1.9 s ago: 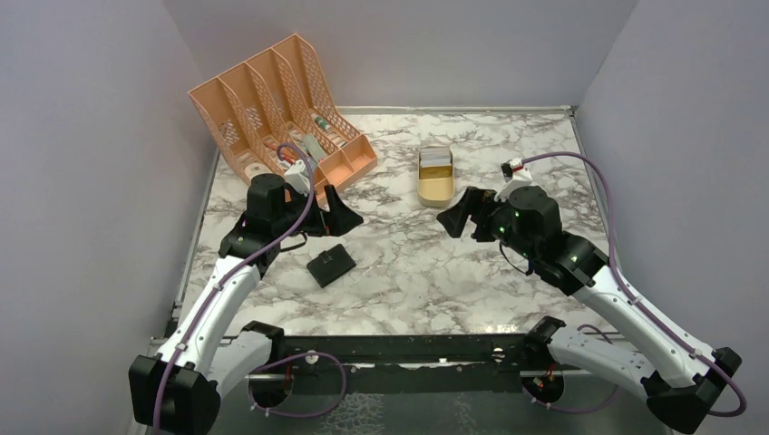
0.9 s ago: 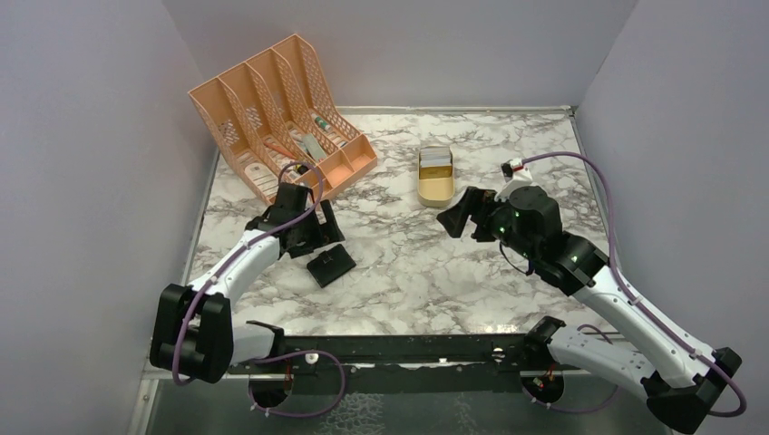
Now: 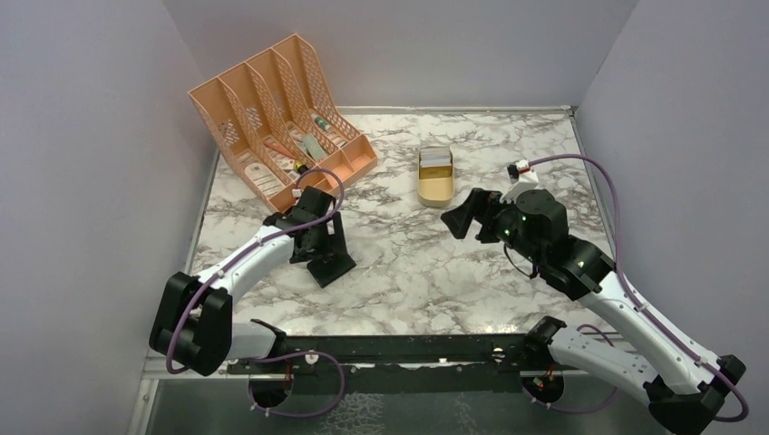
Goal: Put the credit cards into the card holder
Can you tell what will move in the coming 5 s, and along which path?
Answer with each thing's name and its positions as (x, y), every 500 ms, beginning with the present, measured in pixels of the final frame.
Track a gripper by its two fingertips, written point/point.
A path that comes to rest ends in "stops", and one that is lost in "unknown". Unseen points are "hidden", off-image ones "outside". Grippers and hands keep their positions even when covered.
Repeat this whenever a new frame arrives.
black card holder: (330, 266) (333, 266) (357, 267) (362, 268) (363, 267) (394, 267) (414, 271) (406, 274) (398, 274) stops
robot's left gripper: (308, 258)/(340, 251) (309, 267)/(338, 260) (341, 279)/(364, 277) (360, 264)/(380, 267) (363, 266)/(370, 268) (383, 263)/(384, 264) (416, 275)/(417, 275) (398, 266)/(403, 265) (391, 275)/(400, 273) stops
robot's right gripper: (445, 213)/(476, 214) (450, 213)/(483, 214) (451, 213)/(483, 214) (453, 214)/(485, 215) (456, 214)/(489, 215) (454, 220)/(487, 220) (454, 222)/(485, 221) (439, 236)/(462, 236) (422, 270)/(435, 273) (406, 280)/(418, 281) (401, 277)/(413, 278)

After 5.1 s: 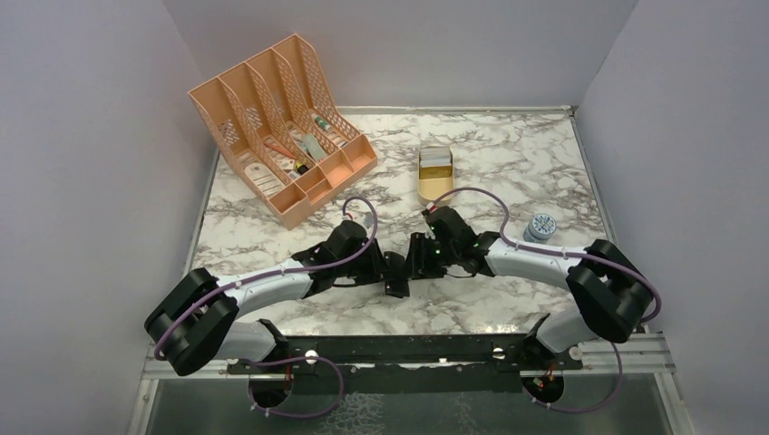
black card holder: (395, 274) (395, 274) (396, 274) (398, 275) (406, 274) (400, 282) (409, 279) stops
robot's left gripper: (393, 276)/(395, 276) (392, 278)/(394, 277) (392, 278)/(394, 277) (389, 279)/(394, 278) (368, 261)/(390, 258) (367, 271)/(385, 269) (374, 274)/(390, 272) (376, 282)/(390, 279) (380, 280)/(393, 277) (380, 279)/(393, 277) (374, 278)/(386, 275)
robot's right gripper: (400, 276)/(411, 277) (402, 274)/(407, 275) (407, 272)/(408, 272) (422, 267)/(423, 267) (414, 255)/(415, 255) (423, 256)/(424, 256) (449, 263)/(450, 263) (454, 269)/(458, 270) (428, 250)/(443, 251) (412, 268)/(419, 268) (415, 276)/(419, 276)

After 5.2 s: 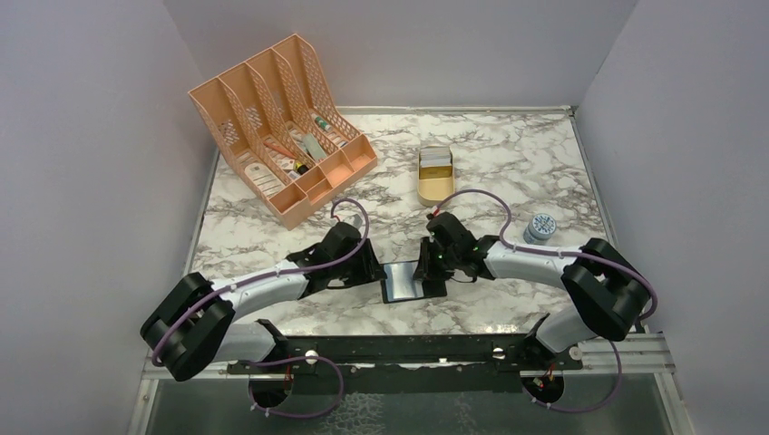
robot's left gripper: (375, 278)/(386, 275) (376, 281)/(384, 279) (381, 278)/(389, 276) (380, 276)/(388, 273) (354, 261)/(367, 257) (341, 255)/(355, 251) (345, 270)/(359, 266) (365, 281)/(376, 277) (371, 276)/(380, 273) stops
robot's right gripper: (415, 276)/(419, 276) (415, 276)/(419, 276) (416, 276)/(419, 276) (409, 272)/(426, 273) (394, 275)/(423, 274) (394, 280)/(423, 278) (397, 280)/(419, 279) (401, 283)/(417, 282) (406, 280)/(421, 280) (423, 277)/(437, 276) (428, 270)/(442, 269)

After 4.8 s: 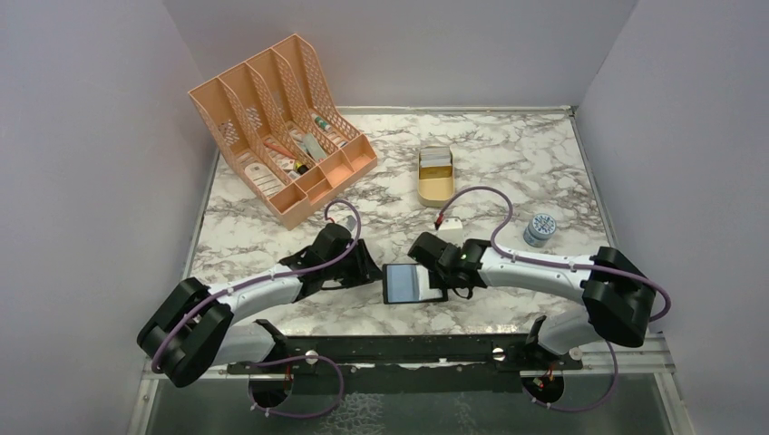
robot's left gripper: (375, 278)/(384, 275) (377, 279)/(385, 276) (370, 278)/(378, 275) (375, 281)/(385, 277) (384, 283)/(395, 278) (397, 276)/(403, 272) (399, 280)/(400, 279) (397, 278)/(398, 278) (394, 270)/(395, 270) stops
robot's right gripper: (436, 278)/(450, 278) (397, 269)/(410, 268) (392, 279)/(418, 275) (413, 282)/(420, 281) (414, 283)/(420, 282) (415, 283)/(421, 283) (414, 283)/(421, 283) (407, 269)/(423, 269) (394, 276)/(415, 273) (395, 280)/(415, 278) (408, 279)/(429, 278)

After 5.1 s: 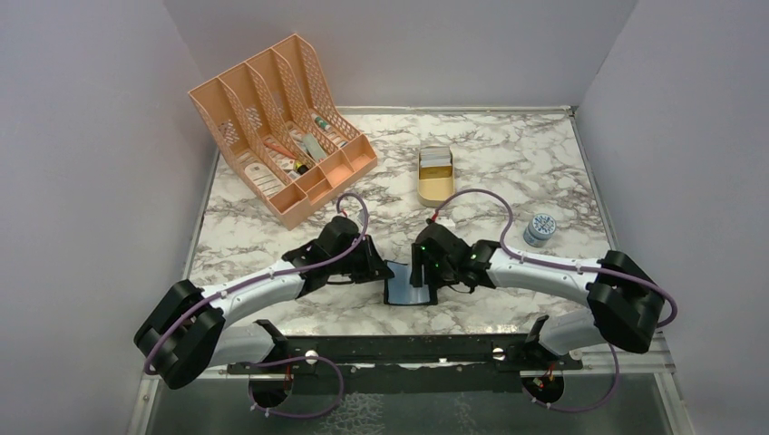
tan card tray: (436, 175) (436, 175) (436, 175) (436, 175) (436, 175) (436, 176) (436, 178) (437, 179) (443, 193) (450, 210) (452, 215)
robot's right gripper: (412, 280)/(433, 279) (428, 275)/(448, 276) (404, 269)/(418, 269) (407, 278)/(424, 277) (402, 248)/(420, 245) (418, 188)/(435, 181) (416, 196)/(427, 188) (419, 199)/(423, 196) (425, 210)/(429, 209) (426, 220)/(430, 221) (420, 227)/(431, 229)

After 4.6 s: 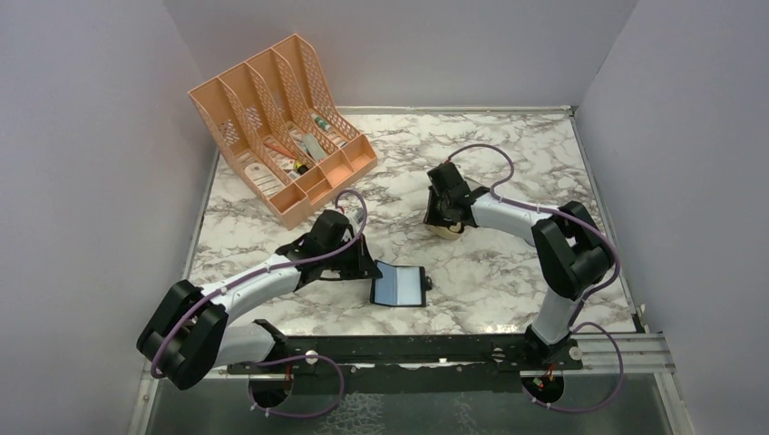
robot's right gripper: (424, 222)/(429, 223) (420, 226)/(435, 228) (433, 197)/(457, 187) (446, 200)/(465, 184) (455, 198)/(466, 187) (459, 191)/(463, 187) (449, 199)/(464, 184) (451, 204)/(467, 188) (460, 197)/(466, 190) stops

